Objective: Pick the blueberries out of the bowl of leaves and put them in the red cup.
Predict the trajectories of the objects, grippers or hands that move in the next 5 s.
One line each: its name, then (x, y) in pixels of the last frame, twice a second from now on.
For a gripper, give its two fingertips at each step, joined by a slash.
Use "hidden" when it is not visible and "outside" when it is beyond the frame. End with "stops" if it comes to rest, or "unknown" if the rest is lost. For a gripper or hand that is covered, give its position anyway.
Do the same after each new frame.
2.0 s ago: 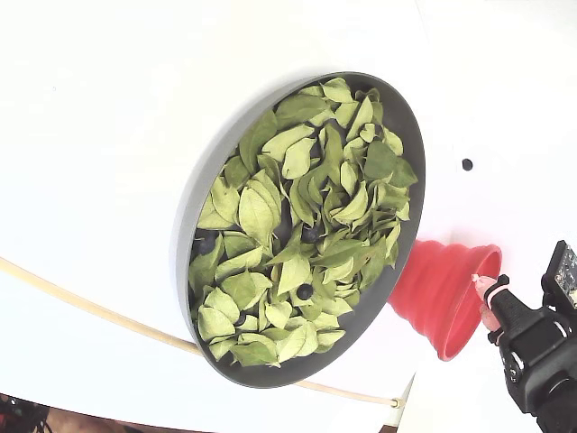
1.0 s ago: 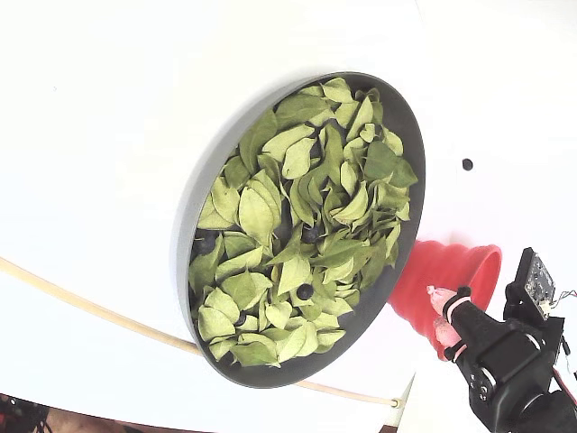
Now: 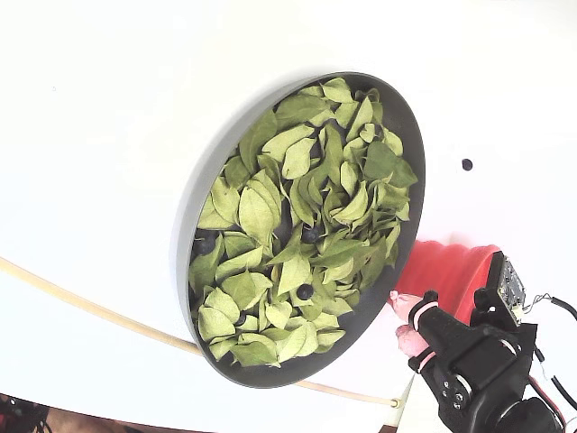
gripper: (397, 322)/(396, 309) (384, 320)/(382, 307) (355, 324)/(353, 312) (320, 327)/(318, 316) (319, 312)/(316, 300) (321, 302)/(319, 290) (314, 302)/(312, 290) (301, 306)/(299, 296) (293, 307)/(292, 301) (298, 304)/(297, 300) (304, 301)/(304, 297)

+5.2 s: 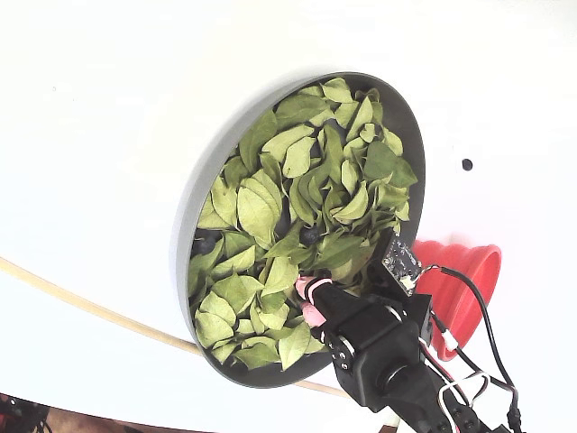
gripper: (306, 299)/(305, 295) (320, 297)/(319, 293) (340, 295)/(339, 291) (380, 297)/(379, 293) (411, 302)/(410, 298) (434, 306)/(433, 303) (455, 310)/(454, 306) (473, 315)/(473, 312) (496, 322)/(496, 318) (485, 326)/(484, 323) (486, 325)/(485, 316)

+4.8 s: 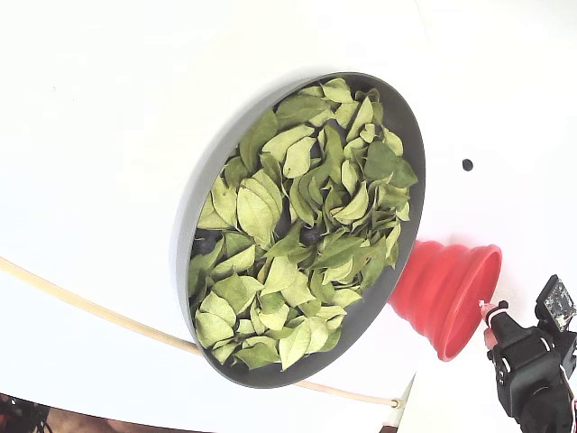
gripper: (486, 325)/(485, 316) (486, 325)/(485, 316) (480, 315)/(479, 305) (483, 299)/(482, 289) (464, 286)/(463, 276) (450, 273)/(448, 263) (441, 269)/(438, 258) (419, 273)/(416, 262) (396, 276)/(391, 264) (389, 271)/(385, 258) (368, 265)/(363, 253)

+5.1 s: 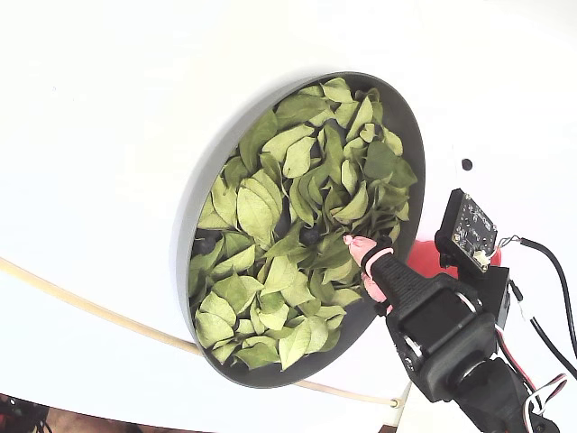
dark blueberry: (309, 235) (309, 235) (309, 235) (309, 235) (309, 237) (309, 240) (308, 242) (308, 243) stops
green leaf: (285, 244) (285, 244) (285, 244) (285, 244) (285, 240) (286, 236) (289, 236) (292, 233) (293, 232) (294, 231) (290, 239)
gripper: (366, 265)/(360, 252) (341, 265)/(335, 252) (323, 265)/(317, 252) (323, 254)/(318, 240) (318, 246)/(313, 231) (316, 246)/(311, 229) (317, 243)/(312, 226) (313, 248)/(308, 232) (301, 254)/(297, 244) (299, 254)/(296, 247) (305, 259)/(303, 253)

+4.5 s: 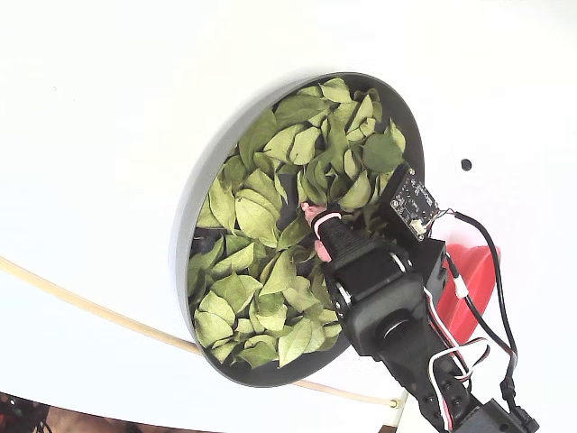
green leaf: (294, 231) (290, 239) (286, 246) (282, 253) (282, 253) (278, 258) (279, 261) (282, 259) (284, 258) (287, 262) (291, 268)
gripper: (299, 254)/(296, 247) (305, 259)/(303, 253) (311, 260)/(309, 255) (333, 253)/(331, 248) (333, 252)/(328, 242) (308, 266)/(302, 255) (309, 264)/(303, 252) (307, 263)/(303, 254) (299, 264)/(297, 259) (310, 259)/(308, 255) (319, 261)/(317, 258)

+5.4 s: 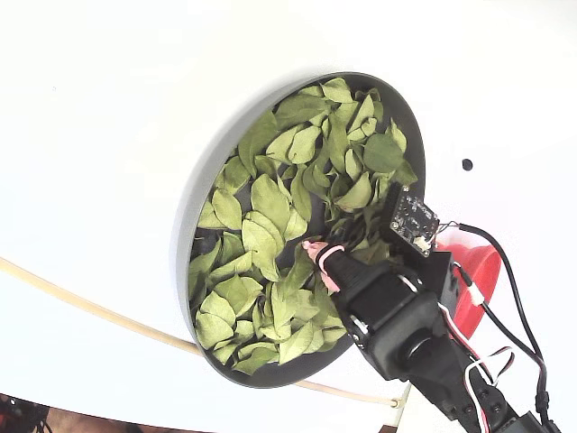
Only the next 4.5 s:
green leaf: (300, 270) (316, 271) (347, 279) (371, 292) (416, 290) (448, 294) (474, 303) (472, 313) (462, 315) (459, 311)
gripper: (321, 264)/(320, 262) (340, 260)/(339, 259) (373, 267)/(372, 265) (390, 282)/(390, 280) (430, 285)/(430, 283) (463, 289)/(463, 287) (494, 296)/(494, 295) (484, 310)/(484, 309) (466, 317)/(462, 307) (465, 317)/(461, 302)

